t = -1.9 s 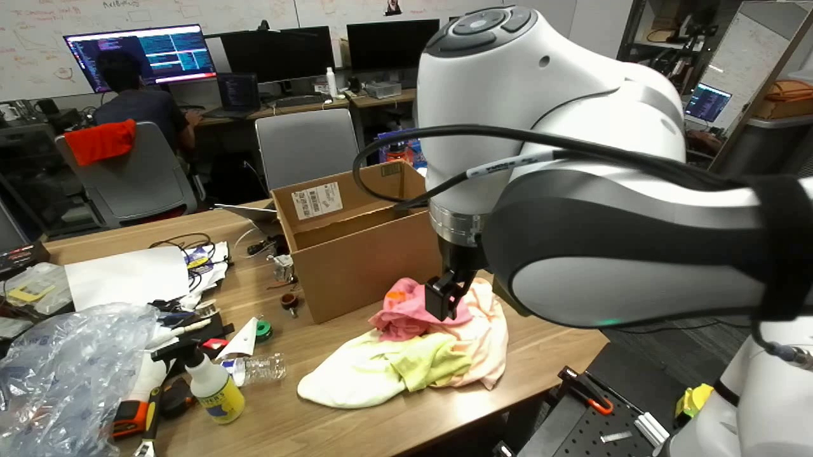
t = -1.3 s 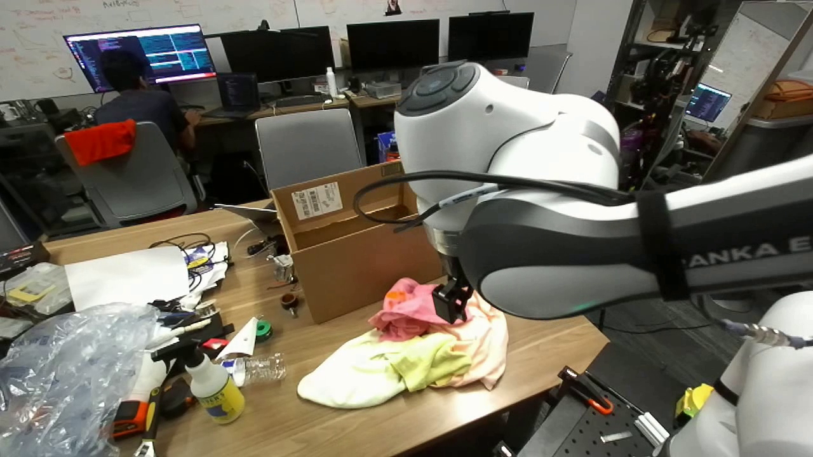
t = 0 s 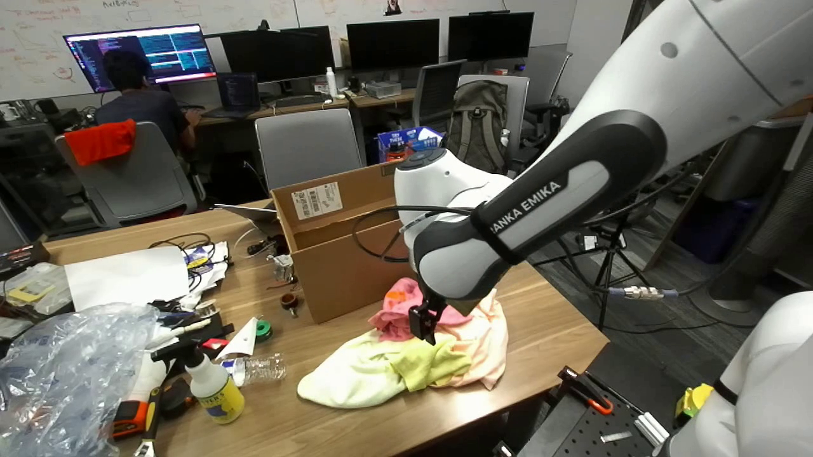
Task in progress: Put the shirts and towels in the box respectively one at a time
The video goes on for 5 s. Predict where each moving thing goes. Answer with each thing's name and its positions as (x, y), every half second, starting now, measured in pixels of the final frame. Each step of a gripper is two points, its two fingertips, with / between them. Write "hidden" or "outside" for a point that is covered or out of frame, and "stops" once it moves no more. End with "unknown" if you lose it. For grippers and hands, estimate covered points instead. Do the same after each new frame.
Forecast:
pink shirt: (418, 311) (418, 311) (418, 311) (418, 311) (418, 311) (418, 312) (419, 314) (418, 311) (415, 306) (412, 300) (406, 271)
gripper: (459, 310)/(432, 340) (442, 316)/(415, 341) (429, 295)/(407, 324) (430, 283)/(409, 310) (436, 276)/(415, 299) (417, 300)/(392, 320) (424, 314)/(398, 333) (424, 318)/(403, 332) (412, 318)/(407, 322) (409, 298)/(407, 299) (405, 262)/(403, 263)

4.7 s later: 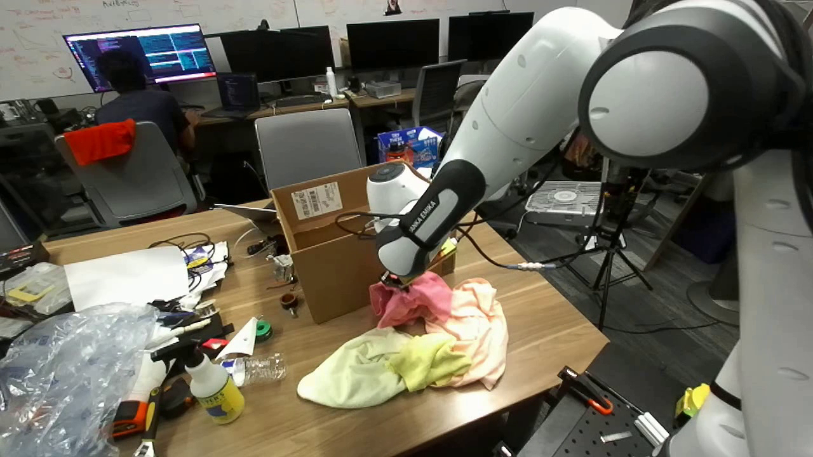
pink shirt: (412, 298) (404, 258) (395, 224) (386, 201) (376, 178) (371, 179) hidden hidden hidden hidden hidden
gripper: (408, 288)/(407, 289) (404, 244)/(403, 246) (392, 180)/(390, 182) (388, 136)/(386, 138) (374, 143)/(373, 145) (368, 149)/(364, 154) (380, 146)/(363, 169) (409, 165)/(384, 194) (441, 204)/(409, 231) (464, 243)/(428, 264) (499, 275)/(462, 291)

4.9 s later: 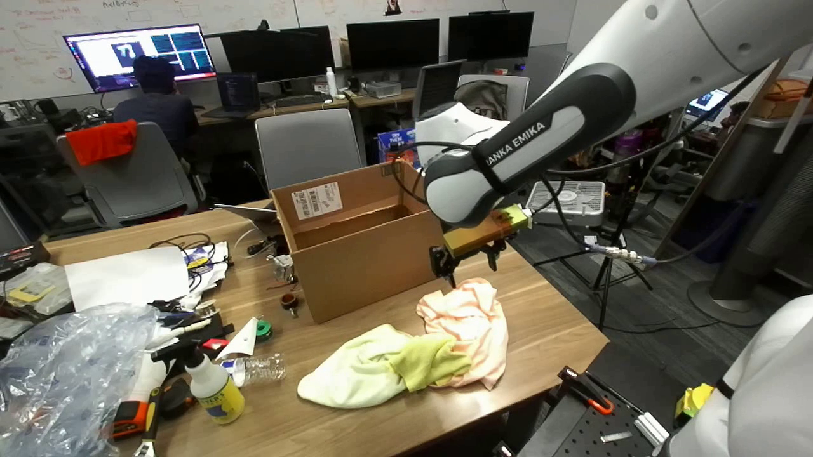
peach shirt: (467, 330) (467, 330) (467, 330) (467, 330) (467, 330) (467, 330) (467, 331) (467, 334) (466, 333) (461, 328) (454, 308)
gripper: (491, 267)/(455, 284) (499, 288)/(463, 303) (489, 300)/(454, 313) (494, 302)/(462, 314) (493, 296)/(461, 307) (493, 308)/(462, 317) (496, 323)/(465, 332) (495, 334)/(465, 343) (486, 335)/(468, 340) (472, 326)/(468, 327) (461, 289)/(456, 291)

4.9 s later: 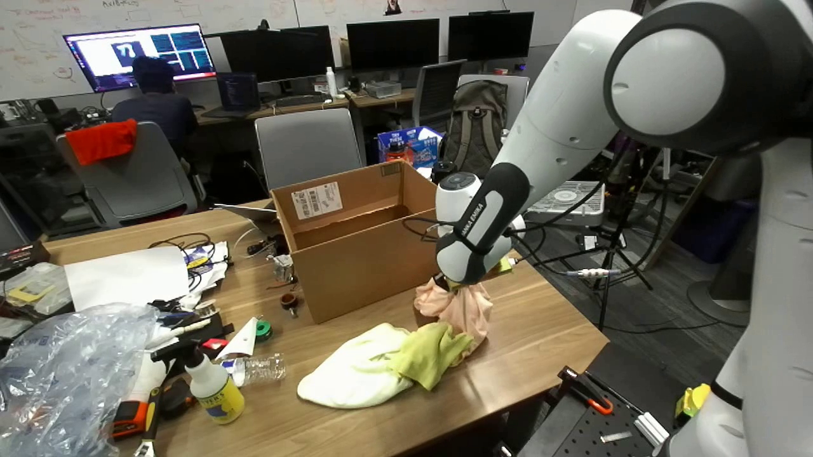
peach shirt: (455, 314) (449, 272) (437, 234) (420, 204) (401, 180) (389, 169) (387, 175) (392, 199) (396, 220) hidden hidden
gripper: (462, 295)/(458, 296) (456, 247)/(451, 249) (443, 196)/(438, 198) (425, 159)/(421, 162) (402, 134)/(398, 138) (387, 138)/(383, 142) (387, 145)/(384, 149) (392, 147)/(385, 157) (400, 141)/(382, 166) (411, 170)/(389, 198) (433, 205)/(407, 233)

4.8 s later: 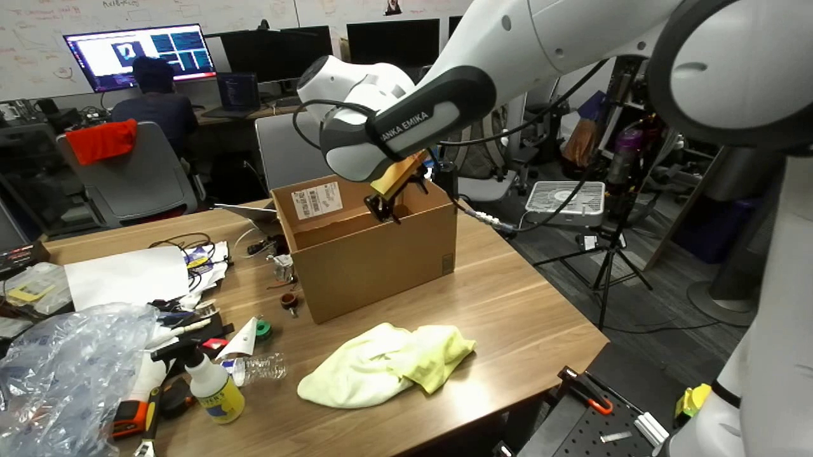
gripper: (424, 191)/(399, 219) (443, 228)/(414, 256) (451, 276)/(420, 303) (469, 311)/(439, 339) (457, 330)/(426, 355) (456, 342)/(426, 365) (461, 342)/(431, 363) (454, 338)/(426, 359) (455, 340)/(429, 363) (460, 345)/(435, 368) (461, 345)/(436, 366)

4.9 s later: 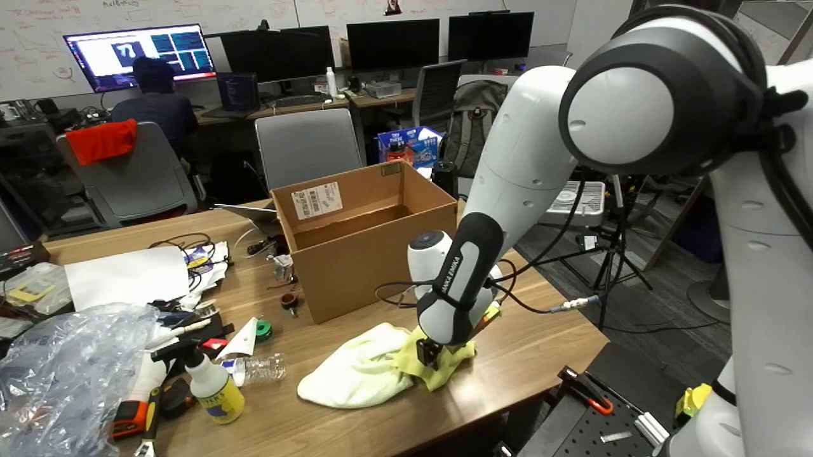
yellow-green towel: (432, 355) (435, 346) (438, 336) (431, 301) (428, 266) (426, 231) (414, 202) (396, 176) (385, 176) (379, 183) hidden
gripper: (461, 345)/(435, 367) (459, 348)/(444, 362) (455, 339)/(451, 342) (446, 291)/(443, 294) (434, 238)/(430, 241) (429, 204)/(425, 207) (416, 153)/(413, 157) (392, 120)/(389, 125) (377, 140)/(375, 145) (371, 149)/(369, 153) (375, 141)/(366, 163)

